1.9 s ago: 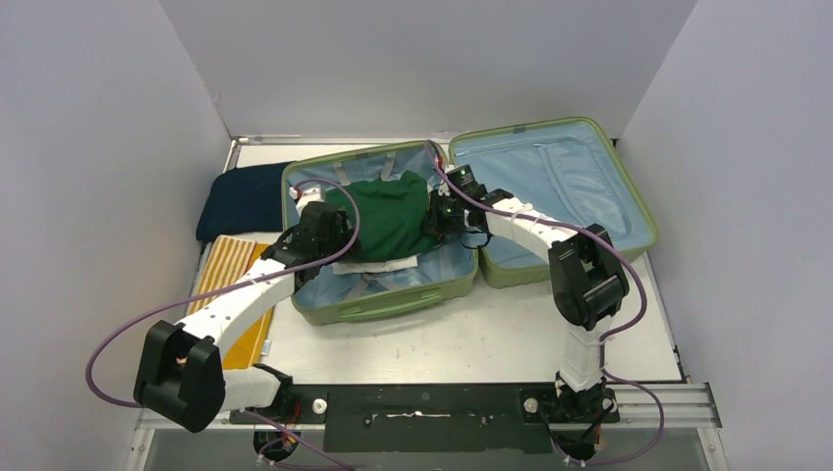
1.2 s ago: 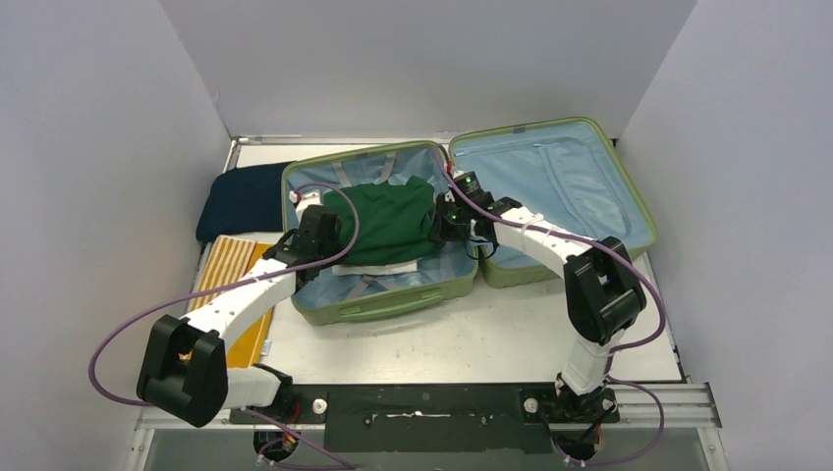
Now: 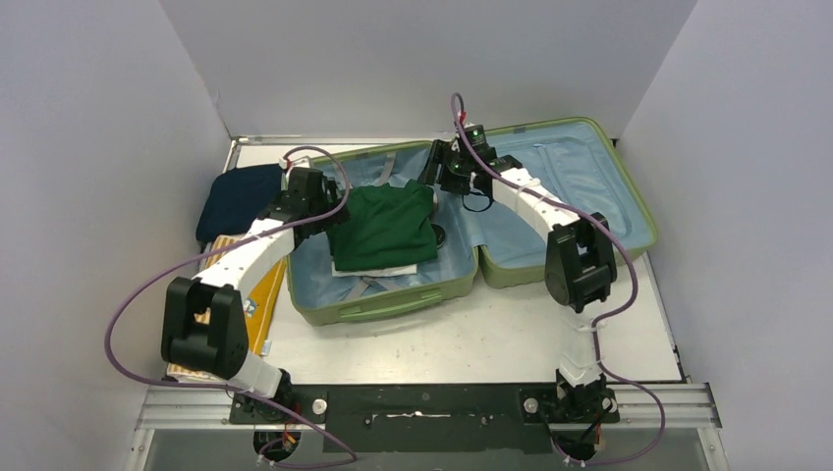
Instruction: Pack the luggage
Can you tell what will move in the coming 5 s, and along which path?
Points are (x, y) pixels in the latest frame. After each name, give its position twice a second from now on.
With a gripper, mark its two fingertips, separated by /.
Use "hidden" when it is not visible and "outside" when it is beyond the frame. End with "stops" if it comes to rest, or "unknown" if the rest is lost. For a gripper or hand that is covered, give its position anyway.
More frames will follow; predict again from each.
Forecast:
robot's left gripper: (317, 225)/(344, 213) (334, 213)/(334, 213) (325, 194)/(325, 194) (314, 199)/(336, 189) (323, 208)/(340, 200) (327, 194)/(327, 194) (317, 190)/(331, 184) (336, 185)/(348, 181) (351, 247)/(353, 246) (336, 200)/(350, 195) (338, 206)/(346, 202)
robot's right gripper: (419, 179)/(438, 185) (416, 184)/(416, 184) (405, 170)/(405, 170) (417, 168)/(436, 173) (408, 176)/(428, 177) (415, 199)/(432, 199) (416, 201)/(435, 201) (410, 205)/(421, 205) (418, 225)/(425, 225) (408, 193)/(416, 194) (402, 185)/(405, 186)

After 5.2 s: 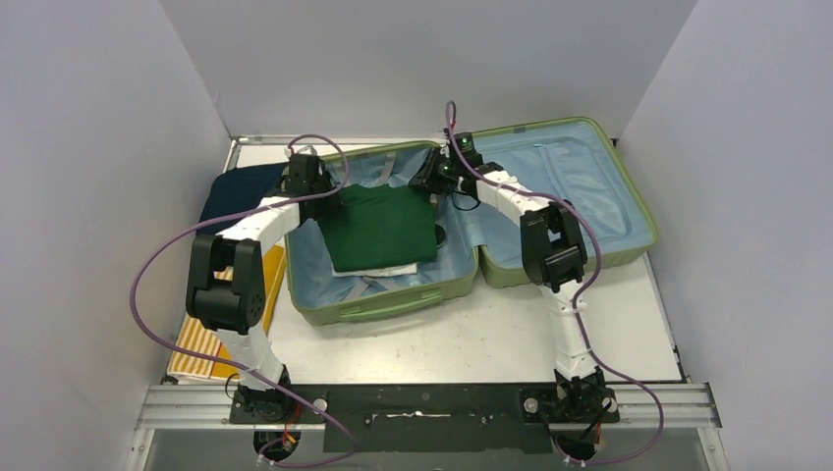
robot's left gripper: (333, 208)/(342, 203) (321, 187)/(342, 177) (329, 237)/(342, 231) (317, 231)/(336, 223) (230, 253)/(263, 228) (226, 297)/(251, 265) (231, 303)/(249, 270) (227, 313)/(245, 278) (215, 336)/(230, 301) (245, 337)/(262, 307) (247, 321)/(264, 287)
robot's right gripper: (409, 182)/(412, 184) (402, 168)/(412, 172) (402, 221)/(407, 222) (410, 212)/(423, 214) (426, 236)/(441, 233) (430, 268)/(445, 263) (435, 269)/(450, 263) (436, 277)/(451, 271) (432, 284)/(447, 277) (434, 285)/(448, 278) (446, 270)/(465, 267)

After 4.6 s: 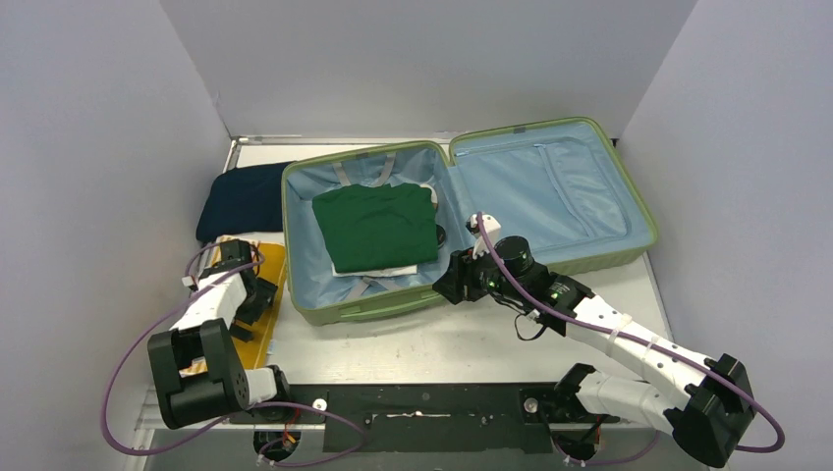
green suitcase with blue lining: (469, 216) (469, 216) (471, 213) (474, 207) (478, 201) stops
folded dark green shirt: (377, 226) (377, 226) (380, 221) (385, 212) (391, 200) stops
yellow striped towel: (233, 307) (239, 306) (239, 306) (239, 306) (239, 306) (239, 306) (239, 306) (239, 306) (246, 303) (259, 298) (274, 299)
robot's left gripper: (252, 337)/(269, 307) (238, 296)/(254, 260) (291, 276)/(314, 254) (299, 257)/(309, 251) (307, 229)/(319, 223) (272, 217)/(299, 195) (228, 304)/(251, 266) (237, 341)/(257, 309) (237, 359)/(242, 334) (264, 351)/(270, 328) (288, 350)/(292, 326)
robot's right gripper: (434, 285)/(448, 278) (460, 252)/(479, 255) (459, 256)/(472, 261) (467, 254)/(471, 256) (469, 235)/(473, 238) (450, 227)/(471, 232) (332, 307)/(352, 296) (350, 327)/(368, 315) (394, 313)/(412, 304) (401, 312)/(419, 303) (394, 319)/(412, 310)

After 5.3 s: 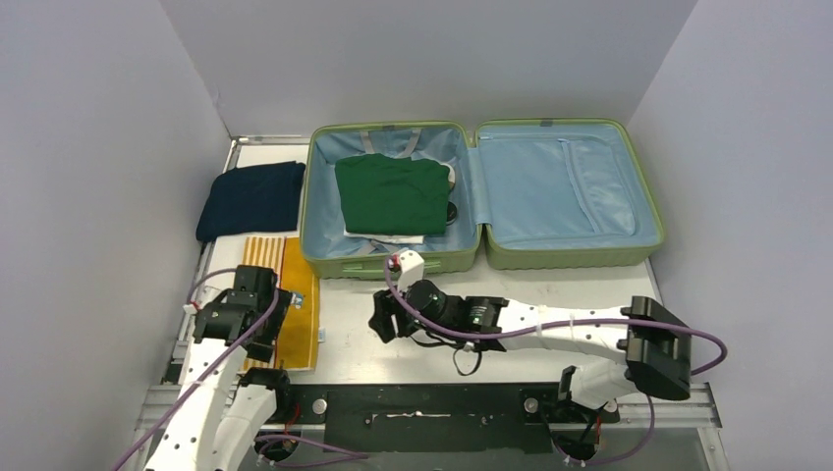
yellow striped towel: (280, 303) (275, 306) (281, 305) (311, 319) (366, 323) (380, 323) (380, 323) (380, 323) (388, 325) (406, 331) (415, 334)
robot's left gripper: (273, 345)/(286, 306) (202, 314)/(221, 270) (196, 328)/(216, 285) (218, 334)/(240, 294) (250, 327)/(274, 294) (278, 319)/(303, 291) (279, 324)/(305, 294) (290, 314)/(315, 286) (293, 310)/(317, 284) (299, 312)/(323, 287) (321, 319)/(353, 303)
robot's right gripper: (370, 322)/(390, 311) (303, 336)/(315, 324) (275, 348)/(280, 342) (343, 342)/(347, 338) (417, 318)/(426, 314) (424, 321)/(451, 318) (450, 335)/(474, 337) (436, 326)/(461, 324) (433, 333)/(448, 330) (456, 343)/(483, 345) (473, 336)/(502, 344)

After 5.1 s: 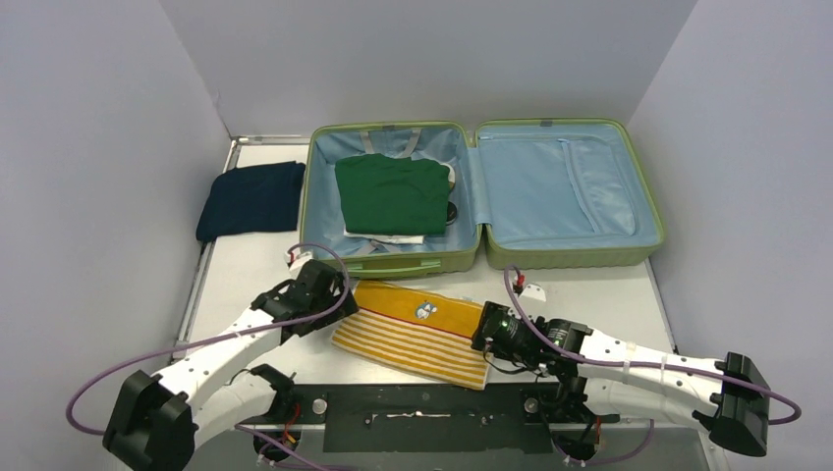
yellow striped towel: (416, 334) (416, 334) (417, 335) (424, 338) (429, 339) (417, 303) (402, 259) (386, 199) (389, 184) (393, 180) (389, 172)
robot's left gripper: (321, 323)/(354, 307) (335, 324)/(358, 316) (355, 322)/(355, 322) (337, 330)/(370, 319) (374, 324)/(380, 323) (368, 322)/(368, 322) (364, 259)/(365, 259) (325, 192)/(325, 191) (333, 172)/(334, 172) (340, 176)/(341, 176) (336, 160)/(337, 160)
robot's right gripper: (474, 339)/(502, 347) (463, 353)/(485, 361) (466, 361)/(466, 361) (478, 363)/(479, 363) (479, 364)/(481, 364) (460, 335)/(461, 335) (440, 275)/(442, 275) (444, 185)/(445, 185) (441, 161)/(442, 161) (439, 170)/(440, 171) (434, 169)/(436, 170)

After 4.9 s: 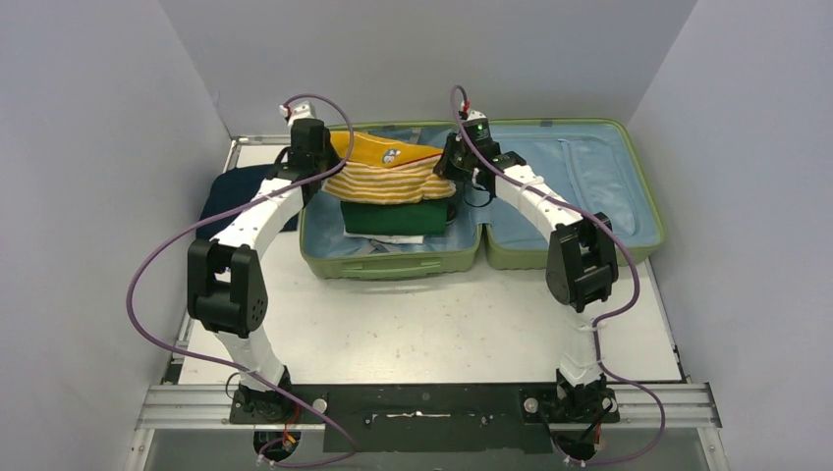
yellow striped towel: (388, 169) (394, 183) (397, 189) stops
robot's left gripper: (336, 159)/(337, 159) (341, 180)/(342, 179) (320, 181)/(344, 170) (359, 173)/(368, 171) (350, 205)/(358, 203) (344, 188)/(360, 182) (350, 205)/(366, 200) (348, 205)/(364, 199) (313, 182)/(334, 172) (241, 243)/(255, 211) (253, 230)/(259, 197)
robot's right gripper: (434, 170)/(436, 170) (442, 175)/(444, 176) (435, 161)/(459, 166) (433, 180)/(438, 181) (439, 195)/(444, 196) (432, 138)/(436, 139) (435, 166)/(437, 168) (424, 145)/(428, 147) (424, 175)/(431, 177) (438, 163)/(454, 165) (458, 239)/(474, 238)

